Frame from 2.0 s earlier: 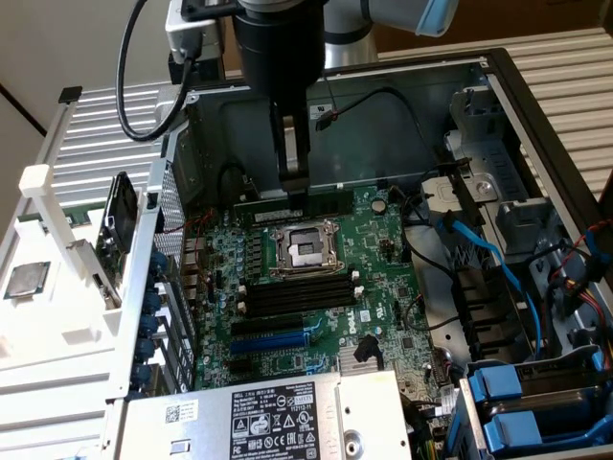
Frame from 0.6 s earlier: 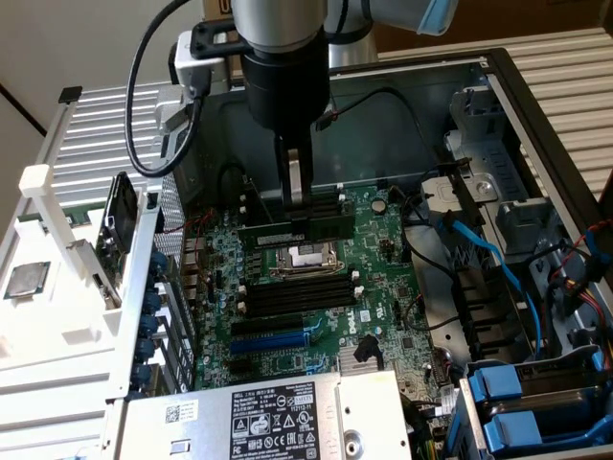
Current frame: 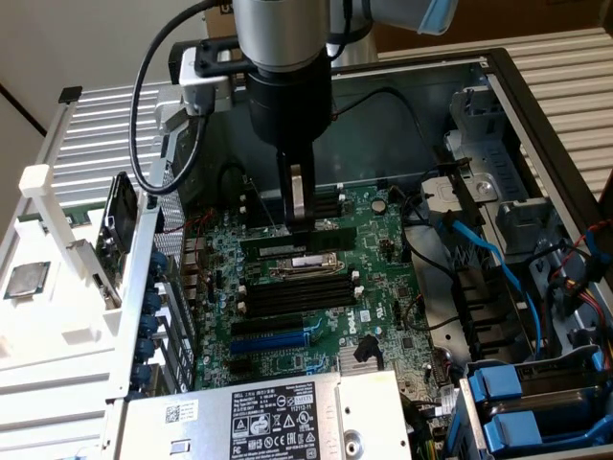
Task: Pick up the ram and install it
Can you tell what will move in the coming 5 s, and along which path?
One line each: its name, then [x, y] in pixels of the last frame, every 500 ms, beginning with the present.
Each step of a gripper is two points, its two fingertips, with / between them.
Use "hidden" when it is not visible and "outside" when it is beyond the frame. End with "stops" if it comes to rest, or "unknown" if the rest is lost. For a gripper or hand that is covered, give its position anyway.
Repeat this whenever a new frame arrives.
green RAM stick: [299, 244] [301, 254] [302, 260] [301, 261] [301, 262] [301, 264] [301, 267] [301, 270] [301, 273] [301, 277] [301, 280]
black robot gripper: [302, 245]/[301, 240] [304, 254]/[303, 248] [306, 261]/[305, 255] [304, 261]/[304, 255] [304, 262]/[303, 256] [304, 264]/[303, 259] [304, 268]/[303, 262] [304, 271]/[303, 265] [305, 273]/[304, 267] [305, 277]/[304, 272] [305, 281]/[304, 275]

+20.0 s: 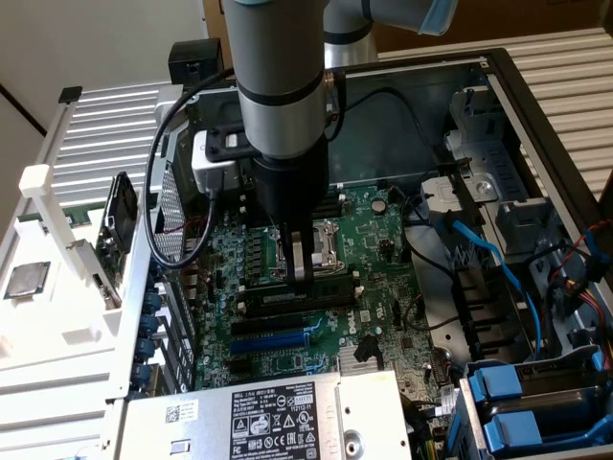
black robot gripper: [301, 294]/[300, 288] [301, 295]/[300, 289] [301, 295]/[300, 289] [301, 297]/[300, 288] [301, 300]/[300, 285] [301, 300]/[300, 285] [301, 299]/[300, 283] [301, 295]/[299, 280] [301, 292]/[299, 277] stops

